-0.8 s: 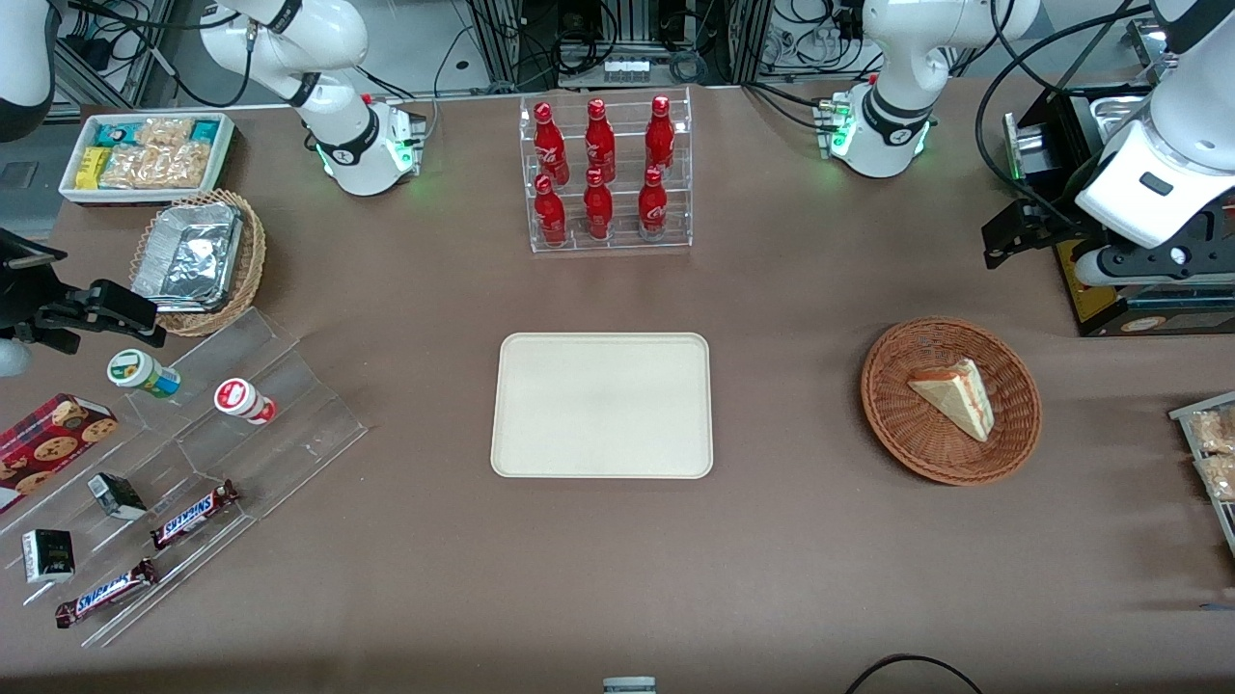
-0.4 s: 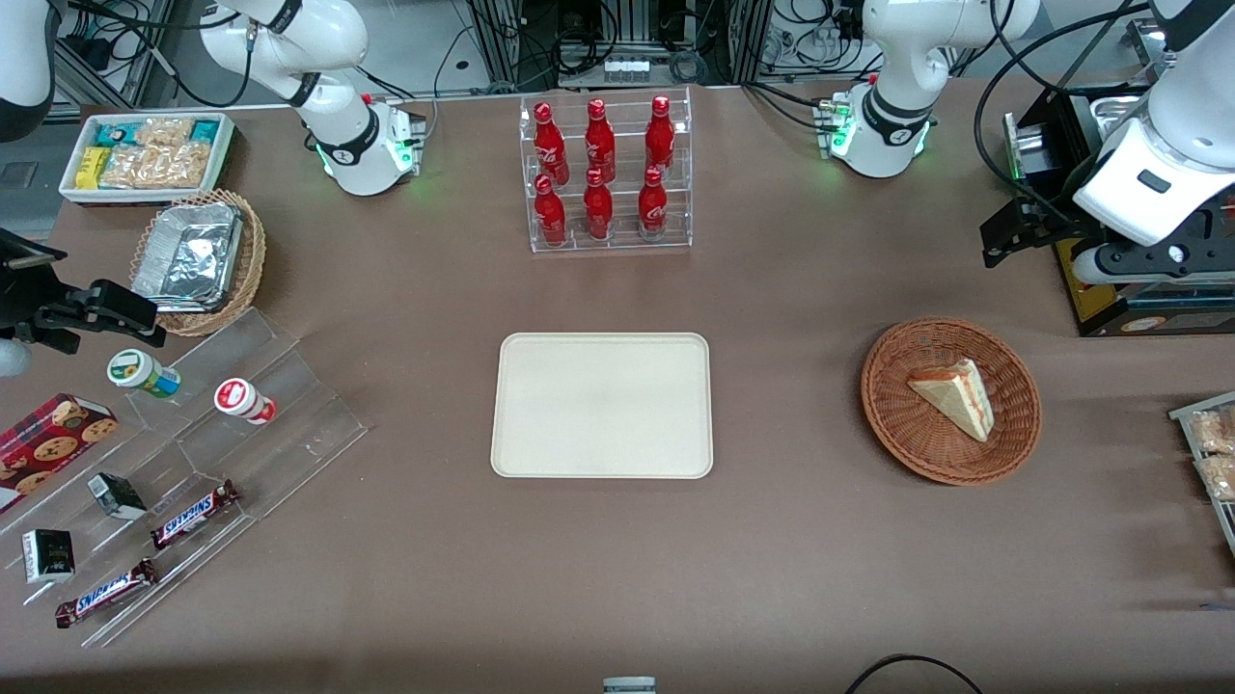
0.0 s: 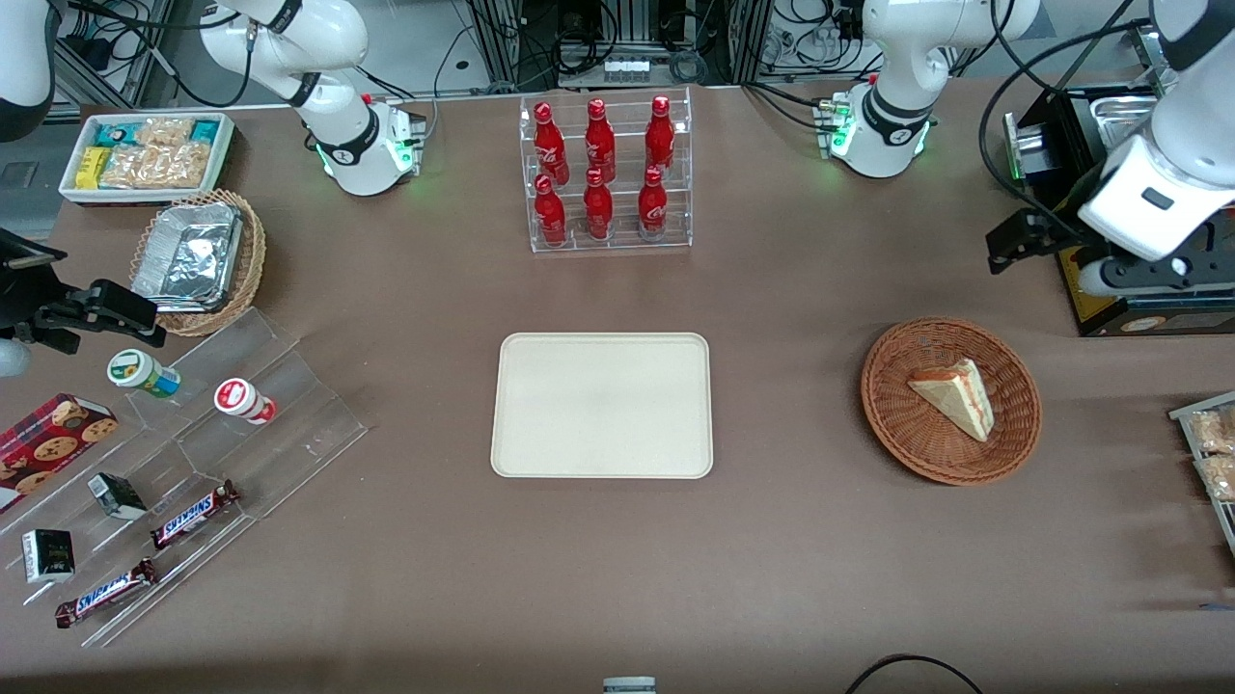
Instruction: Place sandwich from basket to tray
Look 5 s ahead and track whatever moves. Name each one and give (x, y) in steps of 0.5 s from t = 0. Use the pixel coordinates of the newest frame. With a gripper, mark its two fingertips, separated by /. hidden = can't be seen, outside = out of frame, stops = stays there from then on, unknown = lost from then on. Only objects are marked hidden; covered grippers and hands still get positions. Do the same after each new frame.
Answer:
triangular sandwich: (957, 395) (957, 395) (957, 395) (957, 395) (957, 395) (957, 395) (957, 395) (980, 397) (914, 406) (809, 418) (686, 401)
gripper: (994, 267)/(1074, 262) (1043, 293)/(1113, 277) (1012, 332)/(1067, 305) (992, 383)/(1033, 349) (958, 405)/(991, 369) (941, 402)/(972, 369) (939, 397)/(959, 376) (968, 385)/(984, 370) (914, 396)/(936, 384) (789, 386)/(811, 380) (680, 374)/(701, 373)

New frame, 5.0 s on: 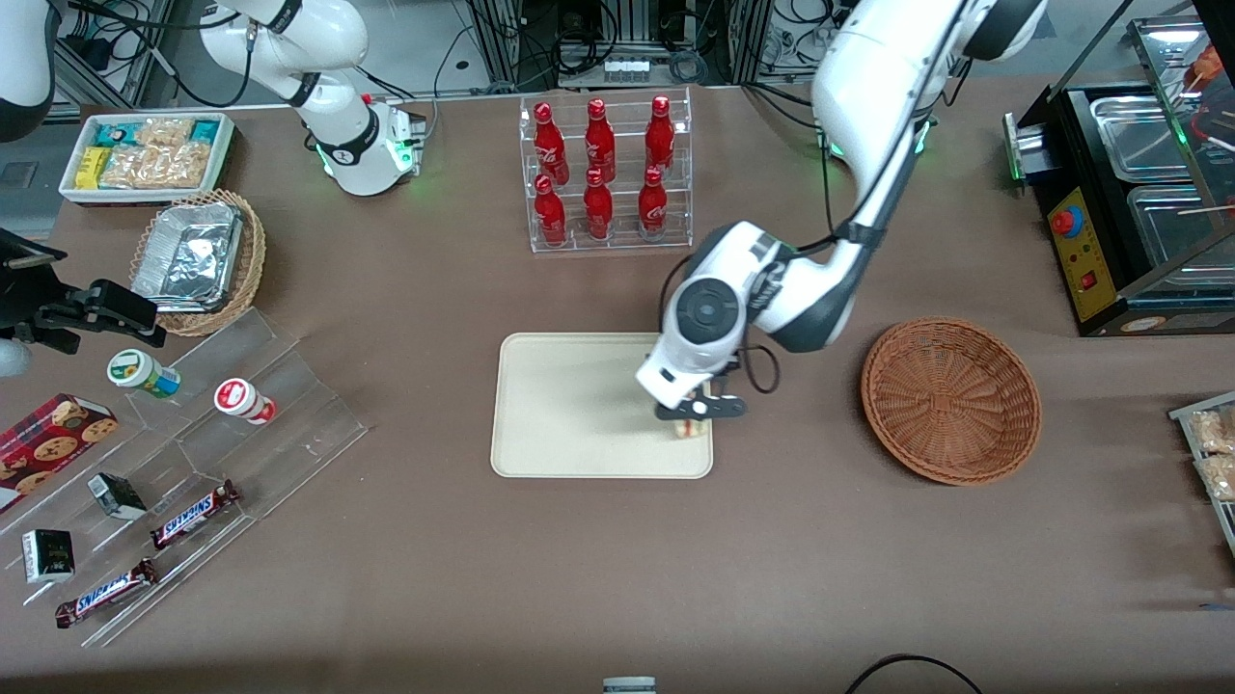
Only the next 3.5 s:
triangular sandwich: (687, 401) (662, 392) (648, 401) stops
gripper: (682, 375)/(703, 374) (655, 370)/(675, 371) (641, 382)/(661, 383) (633, 379)/(683, 380) (741, 367)/(803, 353) (893, 353)/(957, 333) (989, 295)/(1061, 288) (1022, 266)/(1105, 262)

